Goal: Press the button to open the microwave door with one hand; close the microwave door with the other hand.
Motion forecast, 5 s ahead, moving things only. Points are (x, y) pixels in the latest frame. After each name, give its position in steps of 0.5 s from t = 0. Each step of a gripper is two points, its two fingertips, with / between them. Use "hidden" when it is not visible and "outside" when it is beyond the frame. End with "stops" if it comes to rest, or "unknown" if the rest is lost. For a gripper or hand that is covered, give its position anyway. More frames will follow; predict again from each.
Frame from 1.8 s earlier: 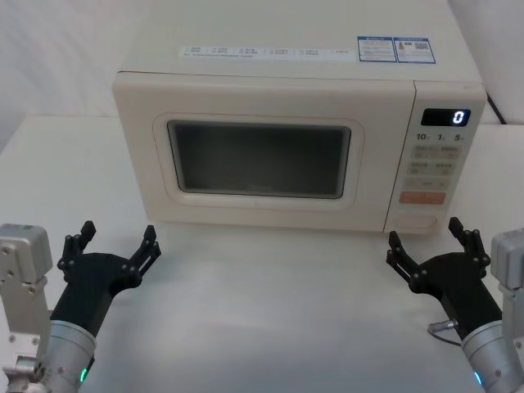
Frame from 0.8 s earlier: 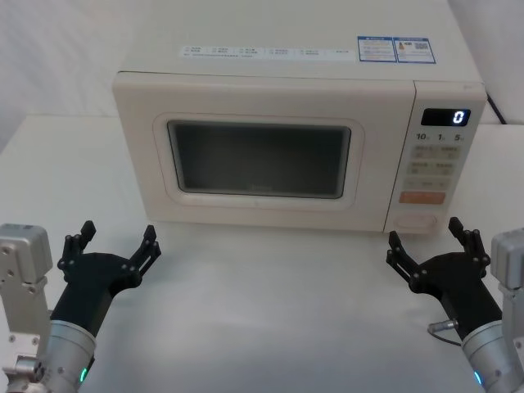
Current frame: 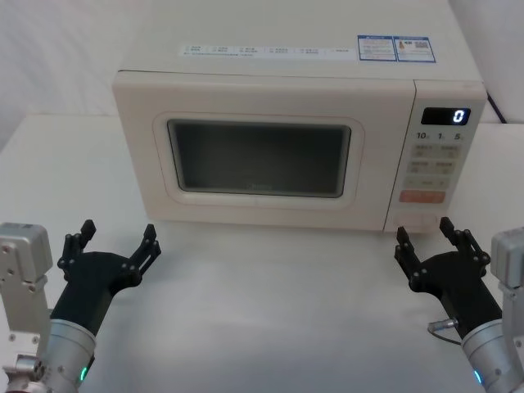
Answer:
right gripper: (401, 228)/(444, 219) (415, 225)/(431, 221) (420, 226)/(430, 224) (422, 230)/(430, 230) (416, 237)/(424, 237) (410, 234)/(417, 233) (409, 224)/(416, 223) (411, 218)/(419, 217) stops

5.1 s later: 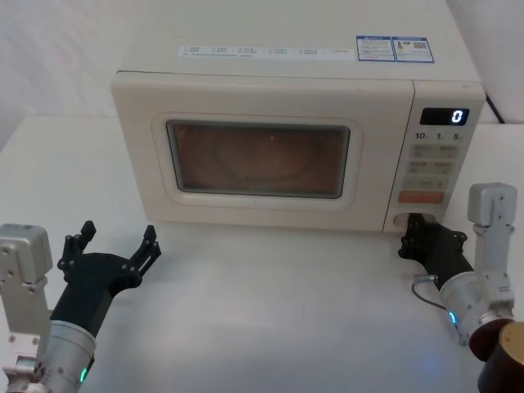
cream microwave door with window: (264, 151) (229, 197) (195, 233) (172, 234) stops
right gripper: (411, 214)/(419, 214) (414, 215)/(422, 215) (417, 217)/(426, 217) (422, 224)/(429, 223) (415, 233)/(423, 231) (411, 240)/(418, 237) (406, 243)/(418, 237) (395, 247)/(426, 234) (387, 251)/(434, 231) stops

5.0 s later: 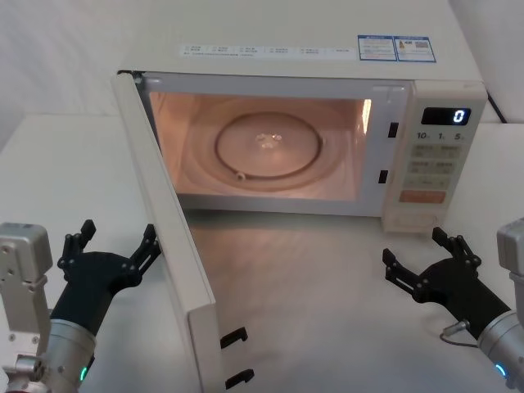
left gripper: (90, 222)/(150, 226) (90, 222)/(150, 226) (93, 221)/(147, 225) (103, 220)/(138, 223) (112, 223)/(126, 224) (115, 227)/(122, 228) (114, 228)/(121, 229) (109, 236)/(117, 237) (68, 224)/(77, 228) (89, 210)/(99, 215) (140, 194)/(150, 201)

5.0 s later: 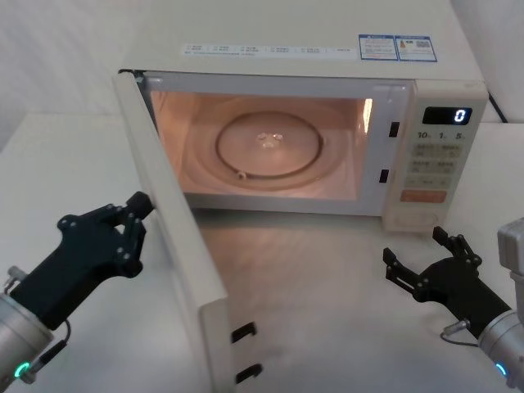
cream microwave door with window: (179, 233) (217, 225) (242, 210) (251, 198) (258, 187) (262, 177) (264, 167) (266, 155) stops
left gripper: (140, 194)/(150, 201) (186, 183)/(194, 190) (225, 182)/(232, 188) (234, 165)/(241, 171) (244, 148)/(252, 153) (252, 132)/(259, 136) (252, 120)/(259, 124) (252, 112)/(259, 115) (250, 108)/(257, 111) stops

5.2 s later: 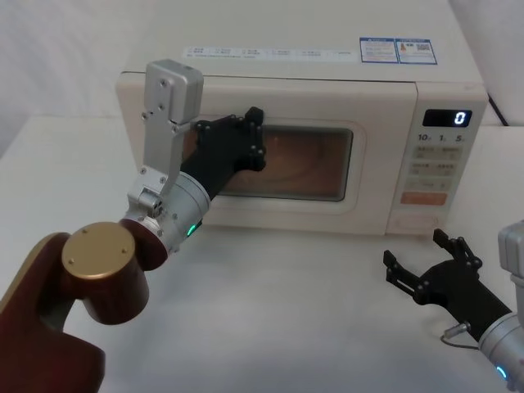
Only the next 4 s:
left gripper: (254, 108)/(261, 111) (246, 113)/(254, 115) (225, 121)/(235, 125) (184, 151)/(207, 158) (157, 175)/(194, 185) (134, 199)/(185, 209) (125, 208)/(181, 219) stops

